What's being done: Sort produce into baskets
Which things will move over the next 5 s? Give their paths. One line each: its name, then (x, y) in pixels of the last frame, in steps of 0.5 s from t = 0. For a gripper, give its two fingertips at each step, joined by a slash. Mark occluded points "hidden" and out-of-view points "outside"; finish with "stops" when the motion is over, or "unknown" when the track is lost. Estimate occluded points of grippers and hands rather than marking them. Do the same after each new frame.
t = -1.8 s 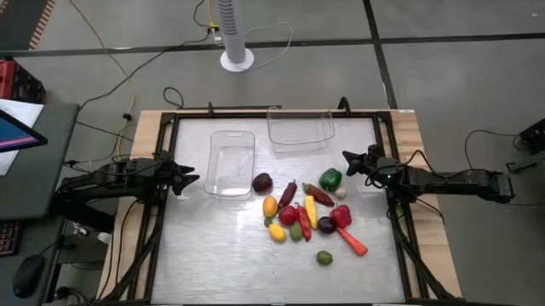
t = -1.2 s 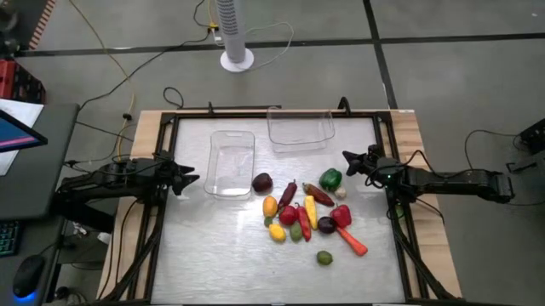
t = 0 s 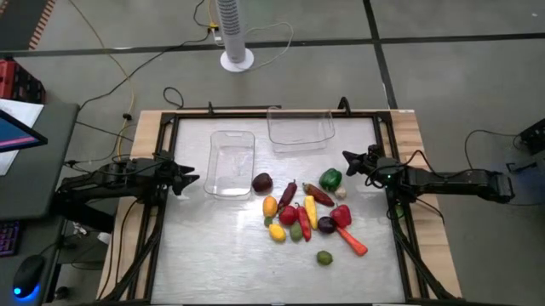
robot's left gripper: (195, 170)/(200, 177) (191, 160)/(197, 164) (193, 155)/(198, 159) (201, 153)/(200, 166) (201, 151)/(201, 163) (199, 149)/(200, 162) (236, 156)/(238, 171) (274, 184)/(275, 200) (277, 195)/(274, 212) (273, 199)/(263, 212) (272, 197)/(263, 212)
robot's right gripper: (343, 152)/(344, 152) (343, 152)/(344, 152) (343, 152)/(344, 152) (343, 152)/(345, 151) (343, 152)/(344, 152) (340, 154)/(341, 153) (336, 156)/(338, 153) (333, 165)/(337, 154) (330, 168)/(334, 157) stops

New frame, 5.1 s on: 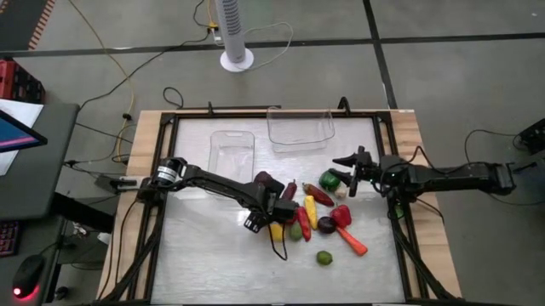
robot's left gripper: (272, 198)/(263, 213) (278, 198)/(269, 213) (268, 195)/(266, 213) (267, 193)/(269, 210) (262, 196)/(264, 213) (272, 201)/(270, 219) (273, 214)/(268, 231) (270, 218)/(267, 228) (276, 203)/(275, 208) (287, 146)/(288, 151) (280, 117)/(285, 126)

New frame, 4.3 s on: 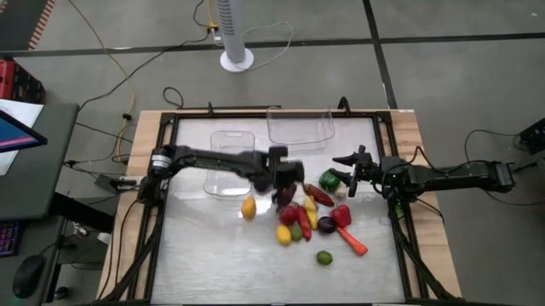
red tomato: (288, 215) (288, 215) (288, 215) (288, 215) (288, 215) (288, 215) (288, 215) (288, 215) hidden (275, 222) (267, 230)
dark red chili pepper: (287, 196) (287, 196) (287, 196) (287, 196) (286, 196) (278, 196) (275, 197) stops
yellow lemon: (284, 235) (284, 235) (284, 235) (284, 235) (284, 235) (284, 235) (284, 235) (284, 235) (284, 235) (281, 241) (277, 249)
robot's left gripper: (288, 170)/(289, 176) (280, 118)/(283, 123) (290, 134)/(294, 147) (300, 177)/(302, 190) (291, 177)/(298, 191) (285, 179)/(291, 193) (286, 183)/(289, 192) (282, 182)/(286, 190) (288, 201)/(289, 214) (293, 209)/(293, 222) (302, 205)/(300, 218)

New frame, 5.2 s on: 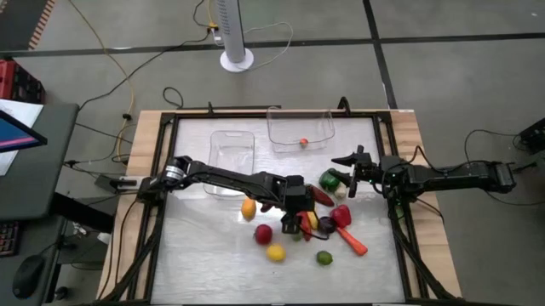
red tomato: (263, 234) (264, 230) (266, 230) hidden hidden hidden hidden hidden hidden hidden (288, 132)
robot's left gripper: (304, 202)/(303, 217) (303, 214)/(299, 235) (283, 221)/(280, 239) (272, 222)/(268, 240) (271, 219)/(266, 237) (266, 217)/(261, 233) (280, 200)/(276, 215) (275, 180)/(272, 195) (277, 150)/(277, 166) (283, 110)/(289, 124) (288, 113)/(295, 130)

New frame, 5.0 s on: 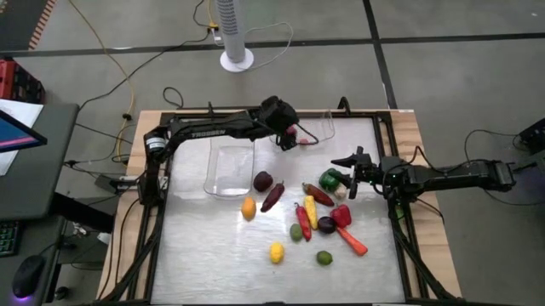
dark red chili pepper: (273, 197) (273, 197) (273, 197) (273, 197) (272, 198) (271, 198) (272, 198) hidden hidden (229, 162) (229, 162)
robot's left gripper: (288, 113)/(295, 130) (289, 167)/(292, 187) (281, 178)/(286, 196) (285, 177)/(290, 196) (275, 181)/(280, 199) (277, 187)/(279, 198) (284, 193)/(285, 200) (268, 156)/(270, 163) (235, 152)/(241, 164) (265, 168)/(270, 182) (266, 172)/(269, 192)

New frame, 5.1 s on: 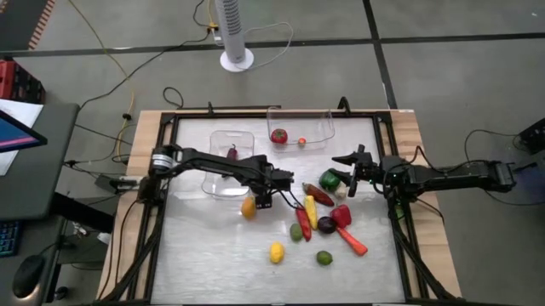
dark red apple: hidden hidden hidden hidden hidden (264, 152) (277, 130) (299, 127) (317, 126) (316, 128) (317, 133)
robot's left gripper: (263, 173)/(265, 194) (261, 176)/(261, 196) (277, 161)/(276, 179) (276, 154)/(273, 171) (267, 147)/(268, 165) (262, 139)/(271, 156) (277, 114)/(288, 127) (287, 111)/(298, 129) (290, 177)/(292, 200) (293, 217)/(294, 240) (285, 242)/(281, 265)

